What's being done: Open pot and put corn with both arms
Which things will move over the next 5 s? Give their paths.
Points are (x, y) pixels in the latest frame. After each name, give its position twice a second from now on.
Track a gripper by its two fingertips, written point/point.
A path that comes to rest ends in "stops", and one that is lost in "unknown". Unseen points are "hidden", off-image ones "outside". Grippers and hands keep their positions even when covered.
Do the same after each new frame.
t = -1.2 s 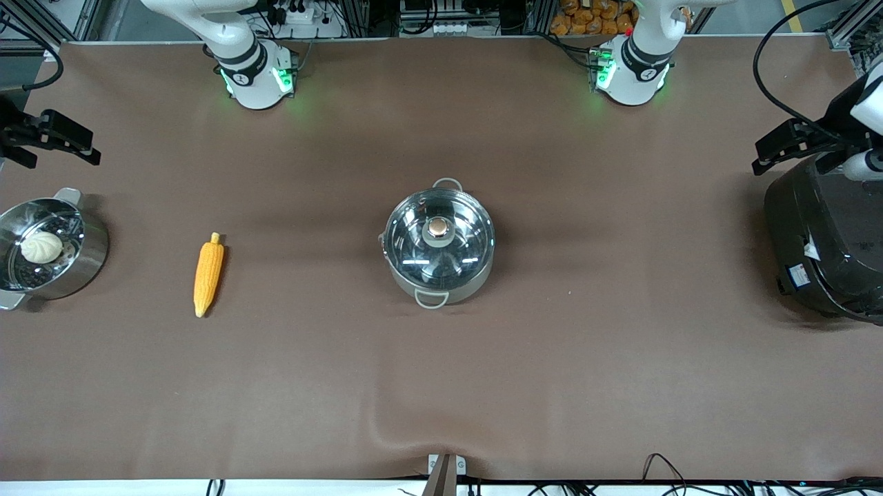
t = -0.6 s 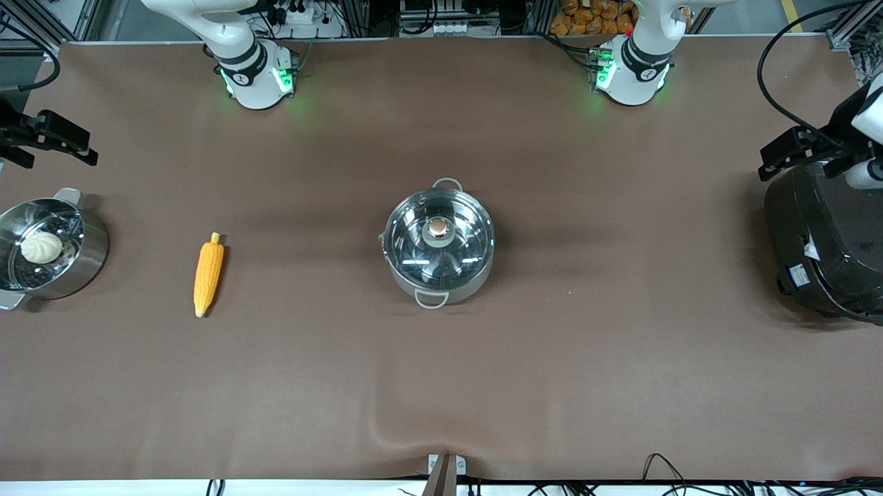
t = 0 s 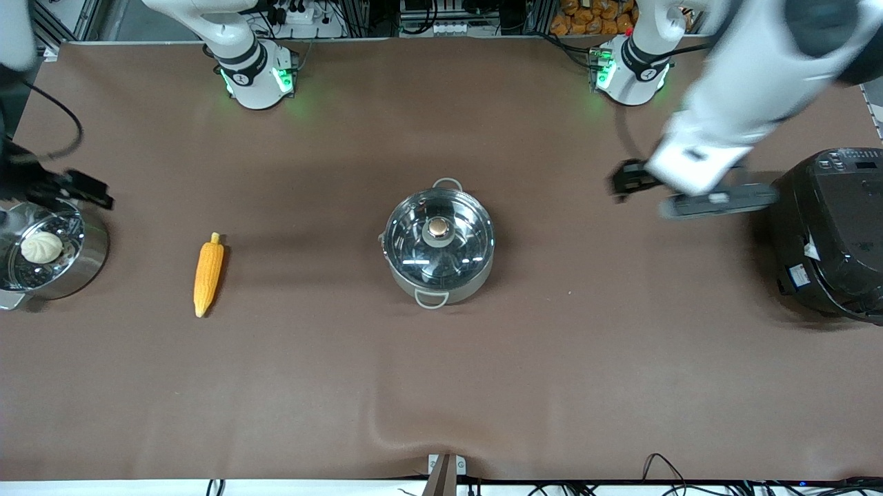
yellow corn cob: (208, 274) (208, 274) (208, 274) (208, 274) (208, 274) (202, 278) (192, 270) (245, 259) (305, 247) (366, 236) (411, 241)
glass pot lid with knob: (439, 236) (439, 236) (439, 236) (439, 236) (439, 236) (439, 236) (439, 236) (497, 238) (563, 241) (629, 243) (671, 263)
robot's left gripper: (618, 200)/(672, 193) (476, 233)/(519, 216) (439, 238)/(480, 222) (424, 243)/(464, 229) (416, 238)/(453, 226) (419, 238)/(450, 227) (426, 238)/(447, 230) (427, 238)/(447, 230) (472, 225)/(495, 215) (605, 239)/(632, 232) (660, 266)/(685, 261)
robot's right gripper: (58, 206)/(111, 206) (120, 256)/(164, 256) (159, 267)/(198, 267) (180, 273)/(216, 273) (192, 278)/(217, 278) (193, 282)/(210, 282) (185, 273)/(200, 272) (217, 274)/(233, 274) (277, 260)/(294, 261) (358, 231)/(375, 229) (400, 246)/(416, 243)

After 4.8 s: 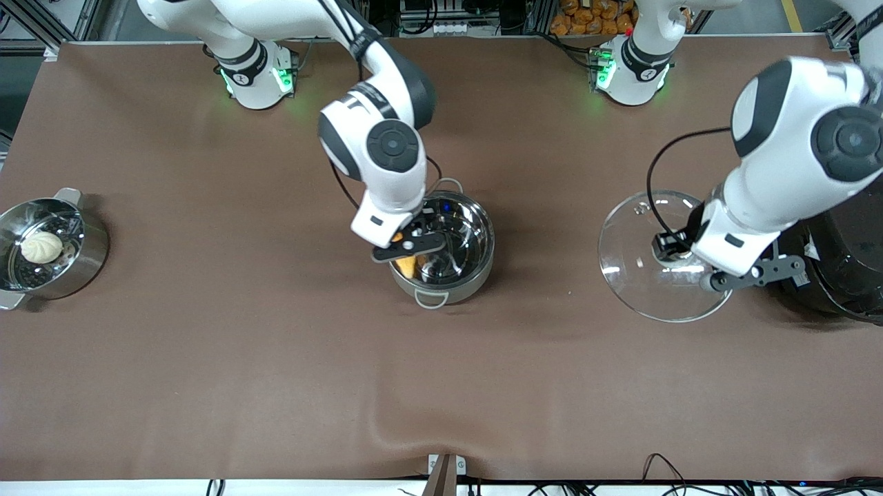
yellow corn cob: (403, 233) (424, 252) (435, 245) stops
glass pot lid with knob: (669, 256) (676, 273) (687, 277) (669, 280) (652, 283) (638, 285) stops
robot's left gripper: (660, 255)/(686, 249) (672, 273)/(695, 269) (681, 277)/(704, 274) (656, 280)/(676, 278) (640, 282)/(659, 280) (632, 284)/(651, 282) (638, 298)/(676, 294) (724, 265)/(776, 257) (754, 212)/(812, 203) (749, 194)/(808, 185) (752, 186)/(811, 177)
robot's right gripper: (389, 237)/(405, 233) (411, 258)/(426, 254) (426, 251)/(440, 245) (419, 250)/(455, 238) (384, 262)/(426, 257) (273, 273)/(319, 274) (201, 256)/(246, 257) (154, 236)/(198, 239) (122, 220)/(167, 223) (78, 201)/(130, 199) (49, 185)/(105, 183)

